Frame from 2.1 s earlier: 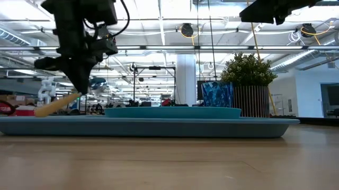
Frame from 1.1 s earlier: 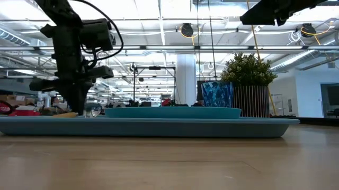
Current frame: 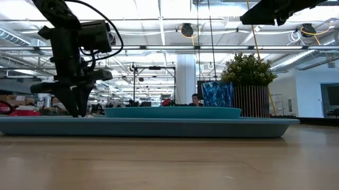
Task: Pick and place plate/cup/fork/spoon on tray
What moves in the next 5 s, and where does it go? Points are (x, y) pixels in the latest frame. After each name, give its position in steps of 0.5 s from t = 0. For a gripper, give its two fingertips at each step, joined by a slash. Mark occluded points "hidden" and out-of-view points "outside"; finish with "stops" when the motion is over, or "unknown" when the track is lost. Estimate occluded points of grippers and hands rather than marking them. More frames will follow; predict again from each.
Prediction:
metal spoon with wooden handle: (71, 123) (71, 123) (71, 123) (81, 123) (82, 123) (84, 123) stops
light blue tray: (145, 127) (145, 127) (145, 127) (157, 127) stops
teal plate: (173, 115) (173, 115) (173, 115) (184, 115) stops
blue patterned cup: (217, 102) (217, 102) (217, 102) (224, 102) stops
robot's left gripper: (77, 118)/(84, 116) (70, 121)/(77, 120) (70, 127)/(77, 126) (80, 124)/(86, 123) (86, 123)/(93, 121) (87, 122)/(93, 121) (93, 116)/(100, 114) (92, 112)/(98, 110) (90, 113)/(97, 111) (87, 127)/(94, 126) (87, 127)/(94, 127)

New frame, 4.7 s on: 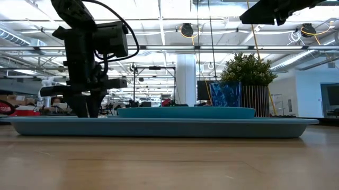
robot's left gripper: (87, 127)/(94, 126) (88, 126)/(94, 125) (93, 112)/(100, 111) (101, 92)/(105, 91) (96, 63)/(99, 60) (96, 45)/(97, 38) (92, 50)/(92, 45) (81, 71)/(82, 67) (67, 90)/(69, 87) (63, 108)/(65, 105) (63, 110)/(66, 106)
robot's right gripper: (241, 17)/(243, 21) (241, 17)/(243, 21) (241, 17)/(243, 21) (242, 23)/(245, 29) (259, 56)/(264, 57) (258, 61)/(264, 67) (286, 98)/(295, 101) (278, 110)/(287, 114) (267, 110)/(276, 115) (258, 118)/(268, 122) (257, 122)/(267, 126)

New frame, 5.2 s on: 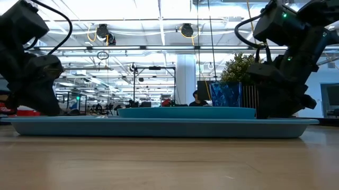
metal spoon with wooden handle: (86, 123) (86, 123) (88, 123) (87, 123) (82, 124) (78, 124) stops
robot's left gripper: (57, 115)/(60, 111) (61, 113)/(65, 109) (62, 123)/(70, 115) (65, 127)/(72, 121) (59, 128)/(64, 122) (54, 130)/(59, 123) (53, 129)/(58, 122) (53, 129)/(58, 122) (52, 129)/(57, 123) (47, 132)/(52, 126) (43, 132)/(49, 124)
robot's right gripper: (258, 122)/(267, 126) (258, 122)/(267, 126) (258, 122)/(267, 126) (257, 121)/(265, 126) (254, 120)/(263, 125) (255, 117)/(264, 124) (252, 119)/(261, 124) (256, 122)/(265, 128) (259, 124)/(268, 129) (261, 123)/(273, 131) (268, 121)/(280, 129)

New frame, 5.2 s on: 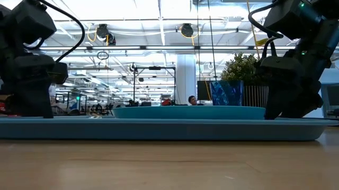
robot's left gripper: (39, 131)/(44, 124) (44, 122)/(48, 116) (52, 118)/(57, 109) (44, 118)/(48, 108) (44, 115)/(47, 104) (87, 50)/(85, 40) outside outside (84, 3)/(84, 3) (86, 16)/(86, 16) (88, 29)/(87, 29)
robot's right gripper: (268, 121)/(281, 129) (271, 114)/(283, 123) (274, 101)/(285, 111) (272, 99)/(283, 110) (269, 95)/(277, 107) (261, 57)/(262, 73) (254, 5)/(249, 22) (258, 15)/(256, 19) (262, 19)/(262, 19) (272, 23)/(272, 23) (272, 34)/(272, 34)

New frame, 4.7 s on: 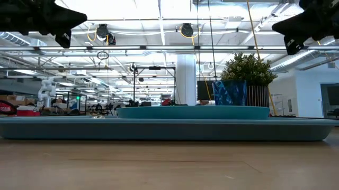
robot's left gripper: (87, 18)/(87, 18) (88, 32)/(88, 32) (90, 35)/(90, 34) (90, 40)/(90, 39) (91, 40)/(91, 40) (86, 40)/(86, 40) (82, 39)/(81, 39) stops
robot's right gripper: (274, 26)/(274, 26) (274, 30)/(274, 30) (266, 45)/(266, 45) (263, 50)/(263, 50) stops

